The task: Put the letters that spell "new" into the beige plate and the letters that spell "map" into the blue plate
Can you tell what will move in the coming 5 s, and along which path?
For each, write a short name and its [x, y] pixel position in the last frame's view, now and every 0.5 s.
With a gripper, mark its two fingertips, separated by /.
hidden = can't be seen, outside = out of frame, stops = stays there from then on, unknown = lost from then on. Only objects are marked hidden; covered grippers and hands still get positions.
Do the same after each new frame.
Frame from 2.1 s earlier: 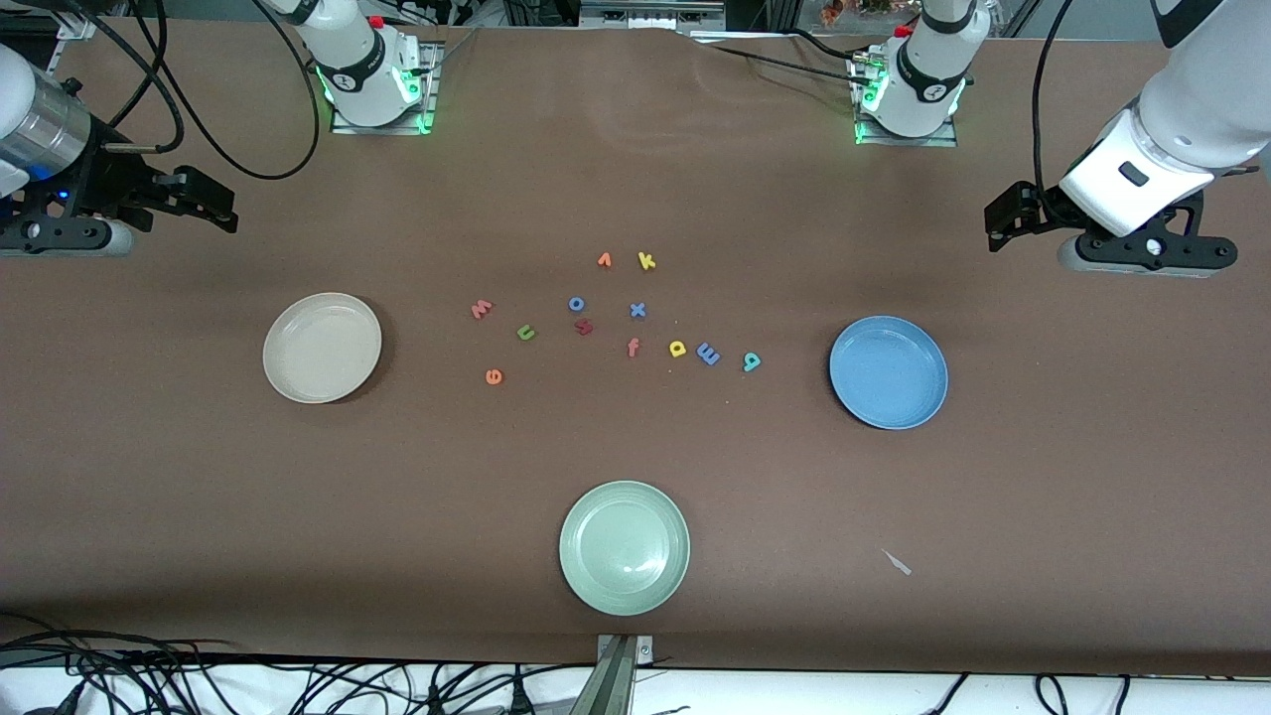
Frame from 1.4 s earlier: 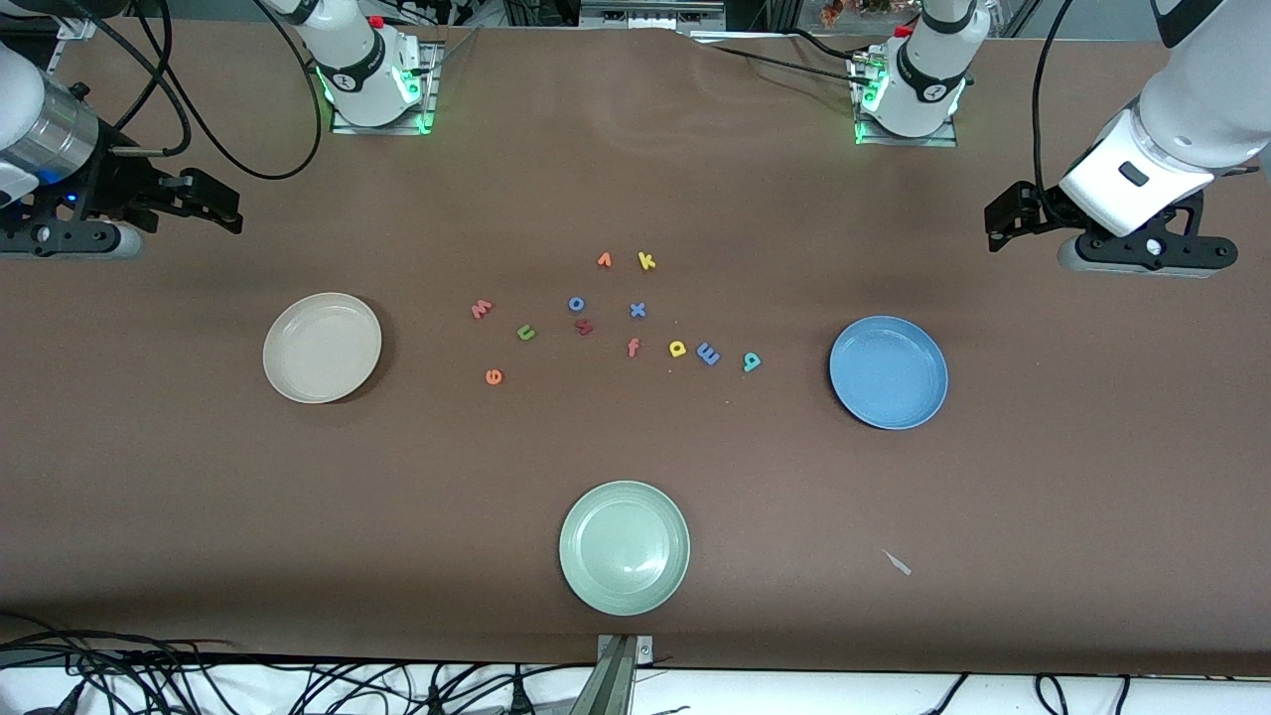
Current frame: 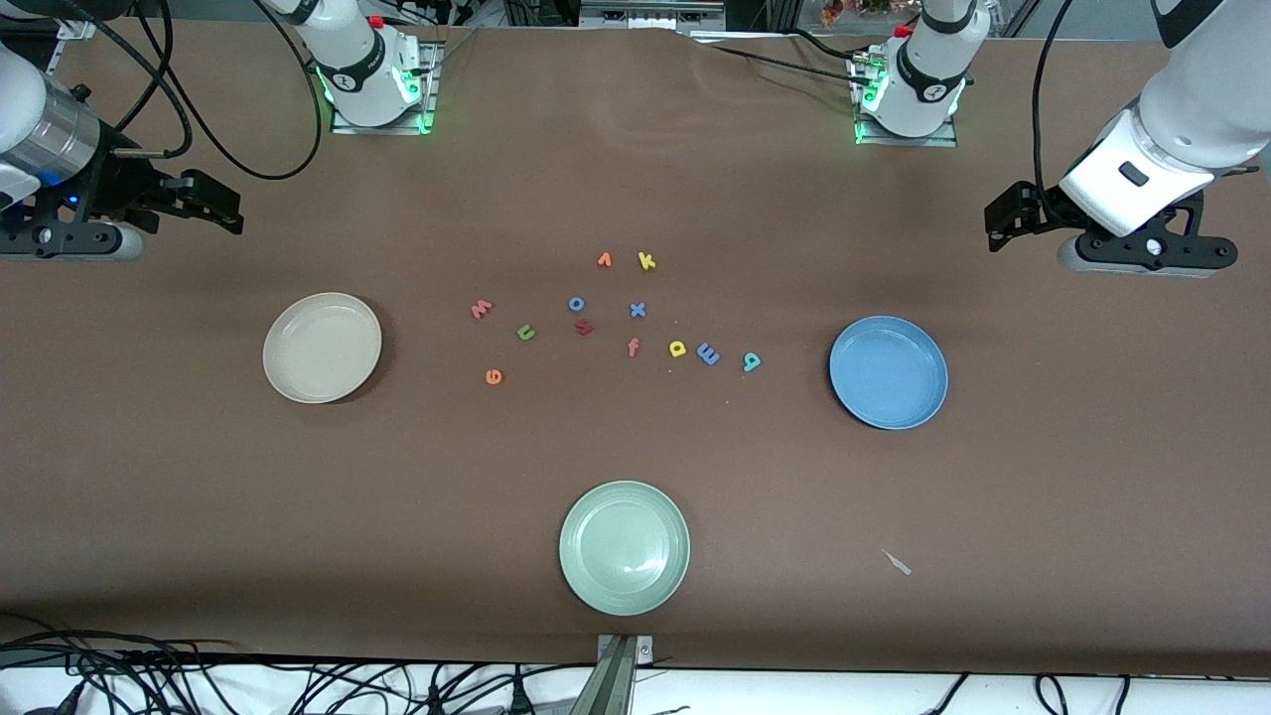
robot's left gripper: [993, 243]/[1073, 247] [993, 243]/[1073, 247] [993, 243]/[1073, 248] [993, 243]/[1074, 248] [993, 243]/[1074, 248] [993, 243]/[1074, 248] [997, 247]/[1078, 252] [968, 268]/[1047, 276] [938, 275]/[1014, 285] [883, 319]/[952, 316] [787, 395]/[841, 375]
robot's right gripper: [161, 227]/[238, 228] [161, 227]/[238, 228] [161, 227]/[238, 228] [159, 226]/[236, 226] [159, 225]/[236, 226] [159, 225]/[236, 226] [159, 225]/[236, 226] [159, 225]/[235, 226] [159, 225]/[236, 226] [162, 228]/[239, 228] [209, 264]/[280, 270]

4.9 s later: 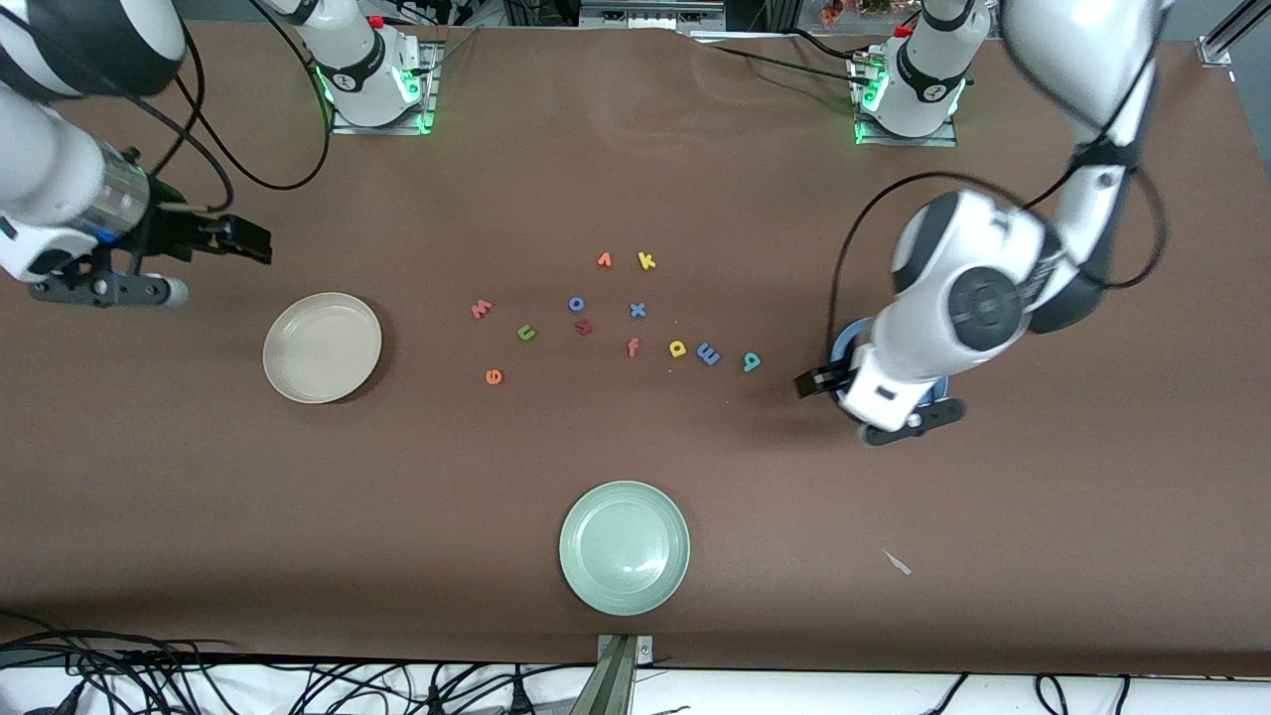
robot's left gripper: [803, 388]/[859, 370] [704, 391]/[749, 362] [688, 384]/[729, 358] [685, 370]/[722, 345] [683, 359]/[710, 340] [692, 355]/[703, 347] [692, 356]/[703, 349] [691, 361]/[702, 353] [720, 369]/[733, 363] [801, 385]/[815, 381] [862, 373]/[876, 374]
robot's right gripper: [197, 257]/[269, 260] [318, 304]/[376, 325] [422, 291]/[461, 327] [451, 279]/[480, 316] [464, 286]/[490, 323] [472, 292]/[494, 323] [483, 304]/[493, 318] [485, 307]/[492, 317] [434, 307]/[445, 316] [345, 328]/[359, 334] [325, 343]/[366, 360]

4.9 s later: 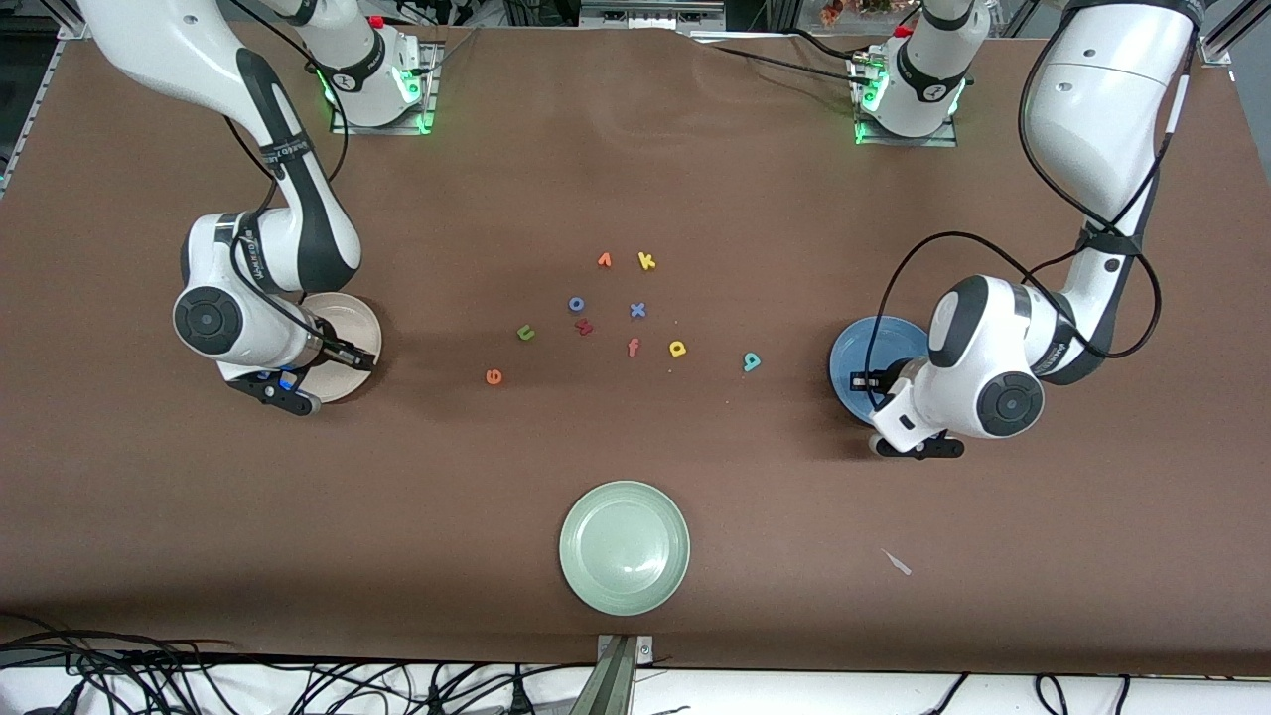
robot's left gripper: [860, 375]/[874, 376] [848, 359]/[882, 361] [790, 343]/[842, 355] [744, 344]/[793, 362] [732, 349]/[770, 365] [737, 352]/[768, 366] [746, 357]/[761, 364] [764, 363]/[780, 369] [874, 377]/[890, 385] [871, 361]/[900, 377] [802, 350]/[853, 367]
robot's right gripper: [327, 341]/[363, 357] [373, 342]/[423, 362] [433, 353]/[483, 370] [457, 364]/[505, 378] [470, 370]/[517, 382] [475, 374]/[513, 384] [479, 376]/[511, 384] [488, 378]/[507, 383] [488, 378]/[503, 382] [425, 374]/[442, 377] [348, 351]/[365, 351]

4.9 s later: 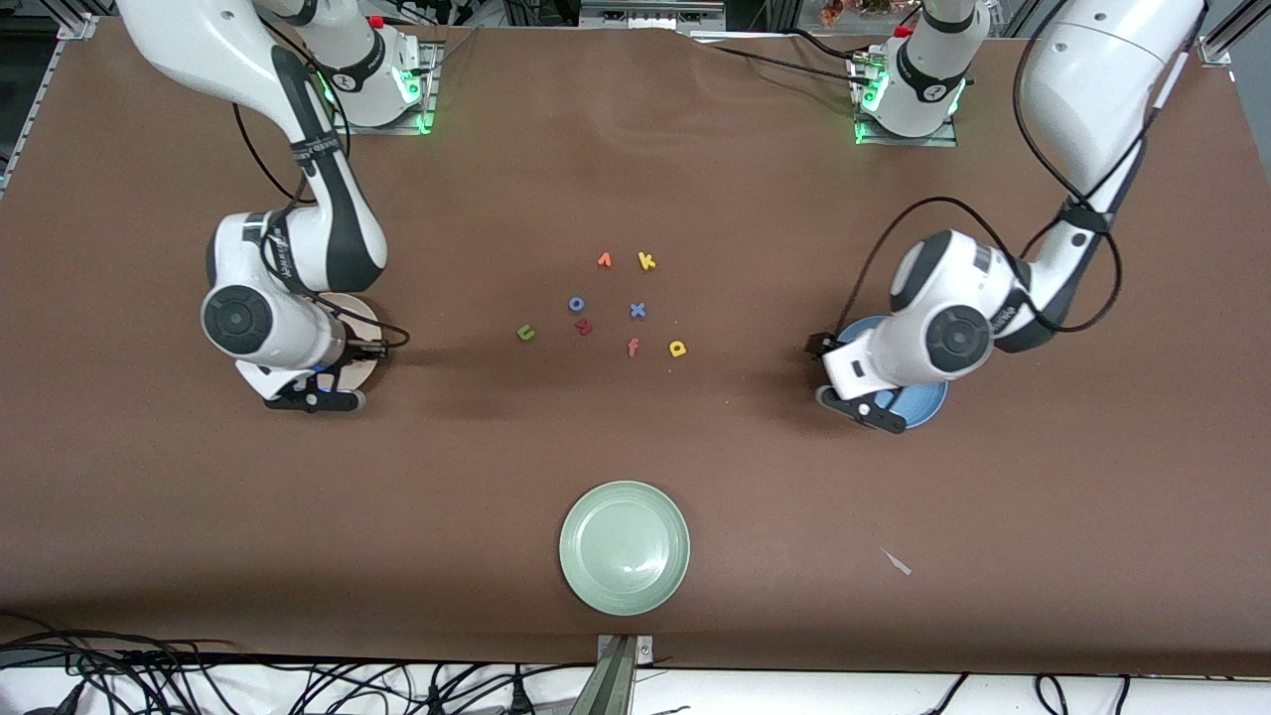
robot's left gripper: [815, 353]/[865, 373] [719, 333]/[771, 330] [655, 341]/[700, 321] [660, 350]/[693, 334] [662, 355]/[690, 342] [669, 353]/[682, 347] [705, 357]/[718, 351] [798, 372]/[813, 369] [845, 366]/[860, 366] [880, 372]/[912, 375] [849, 371]/[905, 382]
robot's right gripper: [354, 354]/[371, 355] [318, 341]/[344, 341] [351, 346]/[404, 345] [431, 338]/[484, 332] [491, 337]/[542, 324] [506, 341]/[554, 326] [499, 338]/[544, 322] [505, 338]/[539, 326] [508, 339]/[539, 327] stops

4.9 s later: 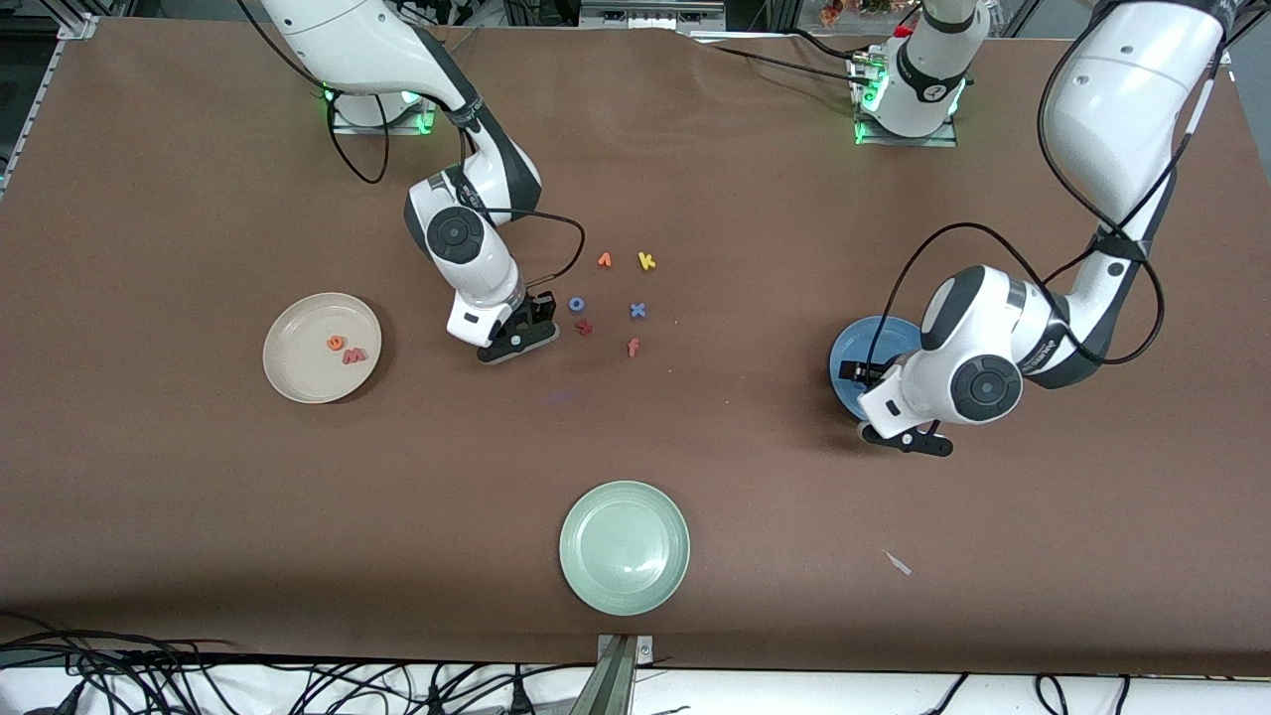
robot's left gripper: [852, 370]/[905, 380] [887, 356]/[954, 368] [965, 321]/[1044, 328] [984, 328]/[1063, 331] [976, 302]/[1050, 304] [989, 296]/[1062, 298] [1012, 297]/[1085, 295] [1025, 291]/[1098, 293] stops
robot's right gripper: [518, 339]/[538, 330] [518, 339]/[537, 331] [522, 338]/[535, 332] [516, 341]/[530, 335] [422, 357]/[437, 352] [342, 359]/[358, 357] [311, 357]/[351, 356] [311, 349]/[369, 349] [308, 337]/[370, 334] [294, 322]/[360, 315] [178, 260]/[252, 256]

